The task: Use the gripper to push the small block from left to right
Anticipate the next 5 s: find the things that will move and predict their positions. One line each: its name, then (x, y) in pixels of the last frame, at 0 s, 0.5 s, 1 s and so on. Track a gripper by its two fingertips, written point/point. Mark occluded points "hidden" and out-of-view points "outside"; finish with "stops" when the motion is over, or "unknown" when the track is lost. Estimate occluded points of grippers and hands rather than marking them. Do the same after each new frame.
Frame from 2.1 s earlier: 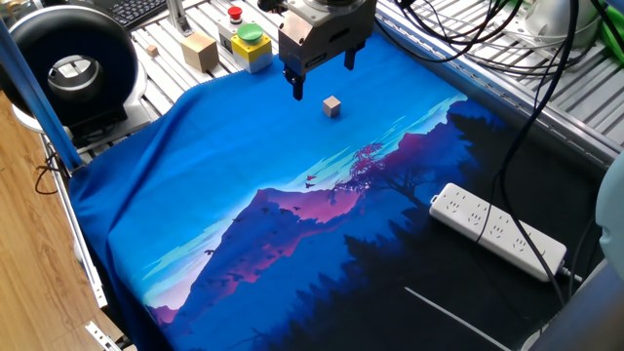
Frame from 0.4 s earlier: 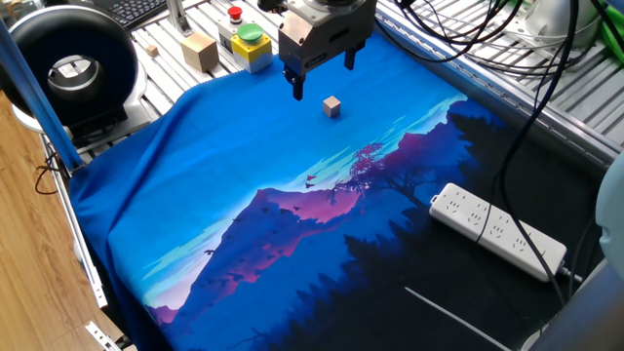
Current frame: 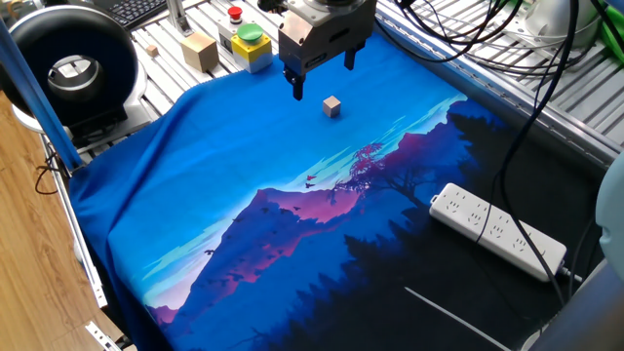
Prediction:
gripper: (302, 96)/(349, 70) (302, 96)/(349, 70) (324, 82)/(327, 81) (321, 78)/(324, 76) (320, 78)/(322, 75) (327, 78)/(329, 76) (346, 74)/(348, 72) (346, 75)/(348, 73) (339, 80)/(341, 78) (331, 86)/(334, 85) (331, 77)/(335, 76)

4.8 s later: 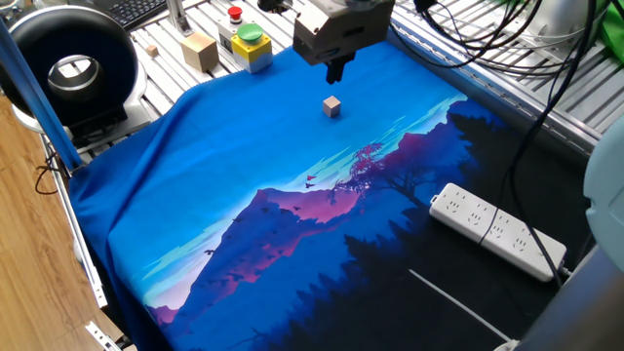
gripper: (332, 81)/(335, 80) (333, 73)/(336, 72) (345, 57)/(347, 56) (352, 55)/(354, 54) (351, 59)/(353, 58) (359, 67)/(361, 65) (360, 63)/(362, 62) (350, 67)/(352, 65) (342, 78)/(344, 77) (338, 87)/(340, 86) (337, 90)/(339, 89)

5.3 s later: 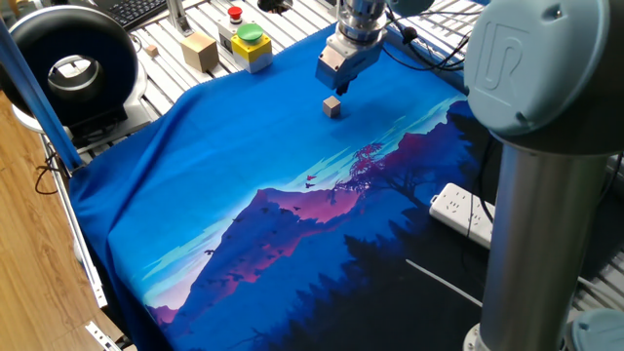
small wooden block: (331, 106) (331, 106) (331, 107) (330, 108) (327, 110) (323, 113) (317, 117) (312, 120) (307, 124) (299, 129) (291, 134)
gripper: (338, 92)/(340, 91) (340, 96)/(342, 95) (337, 101)/(339, 100) (336, 102)/(338, 101) (332, 105)/(334, 103) (328, 108)/(330, 106) (324, 111)/(326, 110) (319, 114)/(321, 113) (313, 118)/(316, 117) (305, 124)/(308, 123) (299, 129)/(301, 128)

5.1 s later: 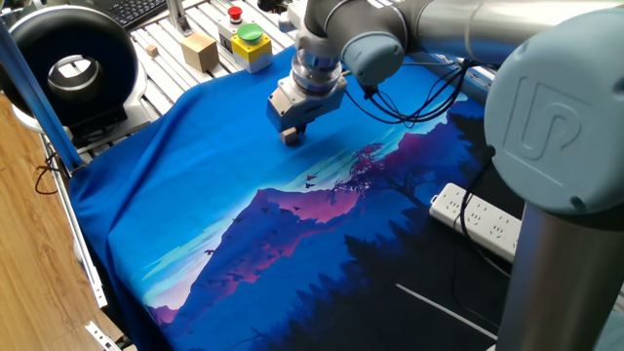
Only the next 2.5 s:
small wooden block: (290, 136) (280, 140) (271, 144) (262, 144) stops
gripper: (296, 131)/(299, 130) (288, 137)/(291, 136) (279, 143)/(282, 142) (273, 149)/(276, 148) (276, 145)/(280, 144) (293, 131)/(296, 129)

